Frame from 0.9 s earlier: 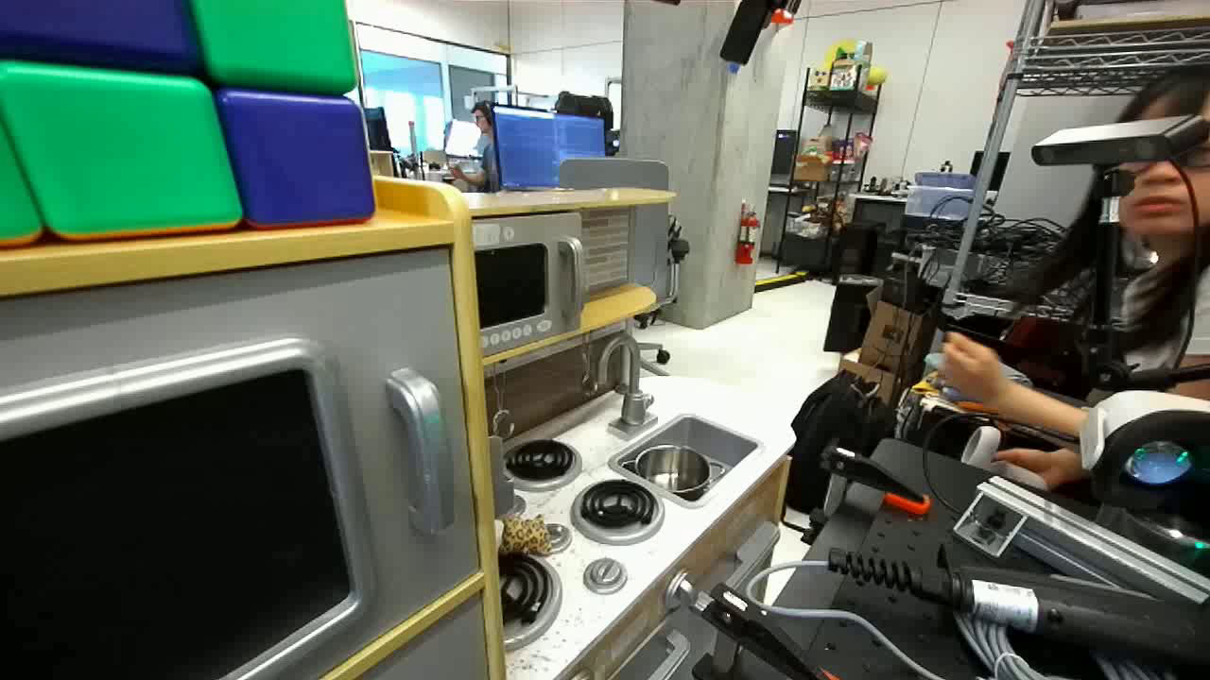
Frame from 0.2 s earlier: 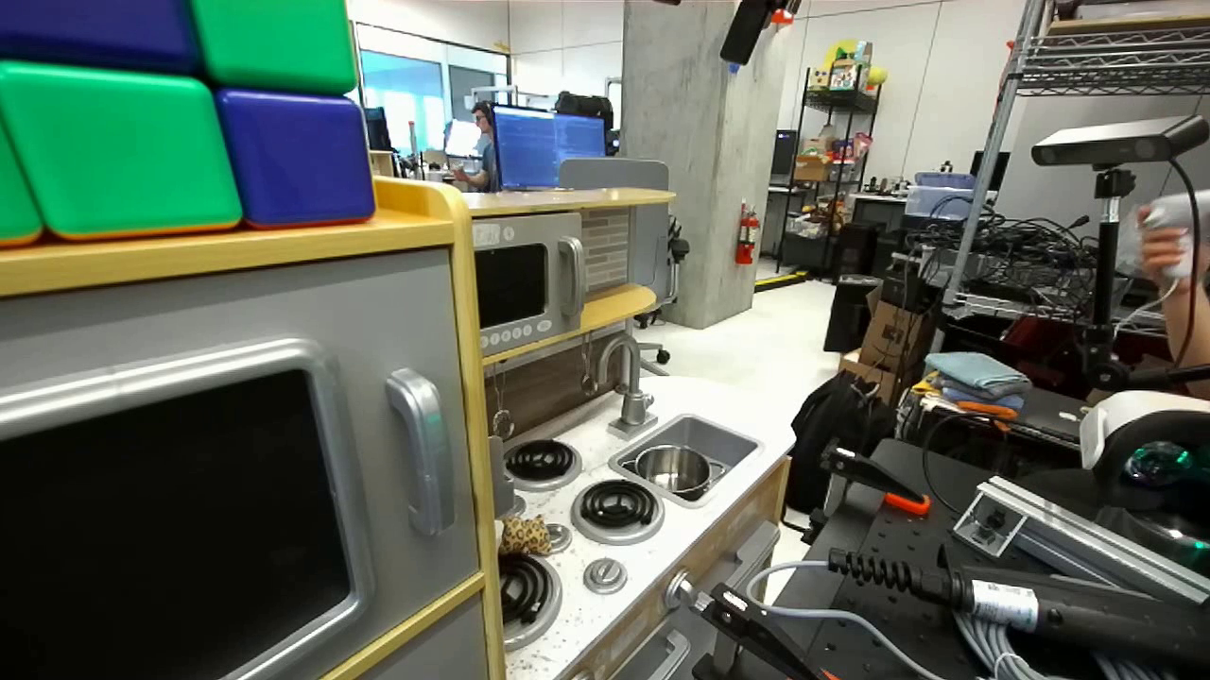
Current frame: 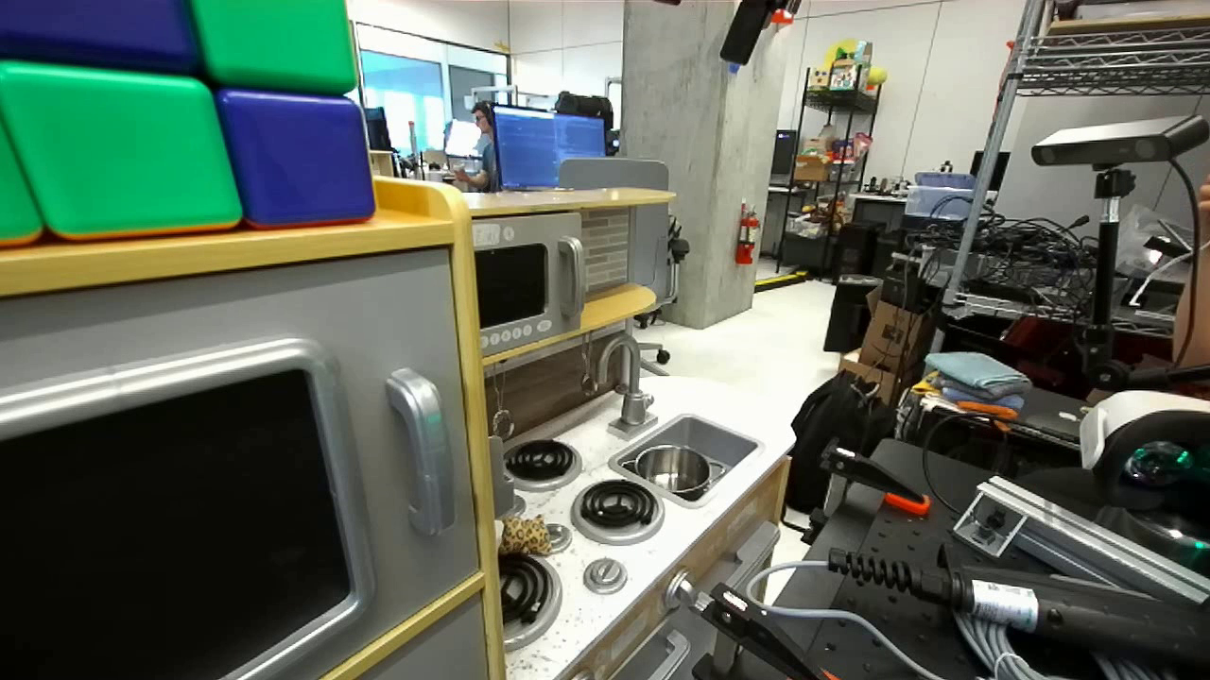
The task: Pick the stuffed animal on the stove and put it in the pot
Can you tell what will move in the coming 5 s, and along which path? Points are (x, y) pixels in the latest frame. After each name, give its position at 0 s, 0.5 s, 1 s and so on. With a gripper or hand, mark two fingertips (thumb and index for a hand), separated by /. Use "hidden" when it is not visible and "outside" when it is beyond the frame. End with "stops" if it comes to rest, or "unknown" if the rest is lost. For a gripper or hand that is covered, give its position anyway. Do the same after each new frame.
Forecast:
human hand on the right: outside (1088, 315)/(1112, 342) (1047, 399)/(1059, 423) outside outside outside (1065, 427)/(1059, 449) (1070, 448)/(1061, 465) outside (1160, 338)/(1149, 356) (1165, 306)/(1148, 325)
gripper: (732, 61)/(668, 8) (684, 120)/(608, 91) (692, 313)/(619, 344) (690, 373)/(625, 407) (686, 372)/(620, 405) (630, 459)/(557, 483) (574, 481)/(504, 497) (562, 478)/(493, 498) (559, 483)/(489, 497) (570, 485)/(500, 497) (591, 419)/(522, 421)

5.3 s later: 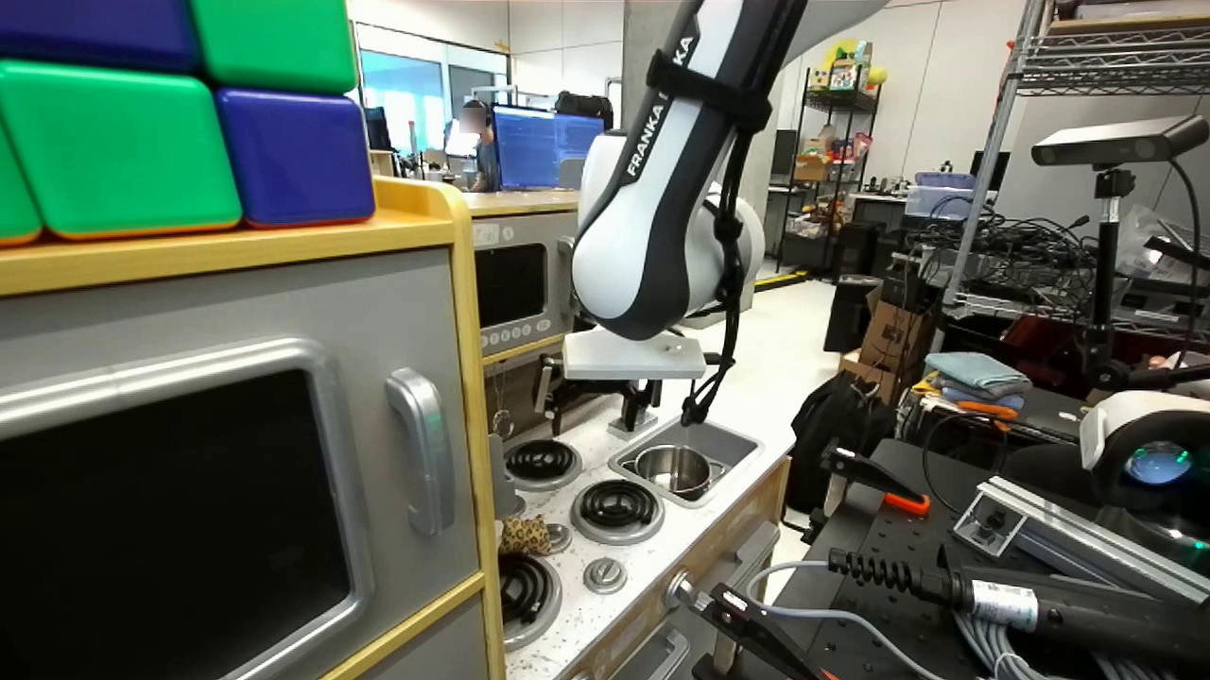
leopard-print stuffed animal: (524, 536) (524, 536) (524, 536) (526, 537) (528, 538) (541, 522) (560, 495) (597, 463) (635, 431) (669, 405) (667, 456)
human hand on the right: outside outside outside outside (1078, 448)/(1074, 461) (1100, 392)/(1094, 411) (1138, 300)/(1129, 329) (1139, 320)/(1135, 346) (1140, 339)/(1141, 362) (1138, 356)/(1144, 377) (1141, 347)/(1145, 371)
gripper: (626, 426)/(559, 429) (616, 476)/(547, 481) (588, 501)/(518, 504) (572, 507)/(503, 510) (564, 518)/(507, 520) (543, 522)/(523, 523) (559, 479)/(558, 479) (626, 408)/(624, 408) (671, 416)/(670, 416) (678, 394)/(677, 394) (689, 405)/(678, 401)

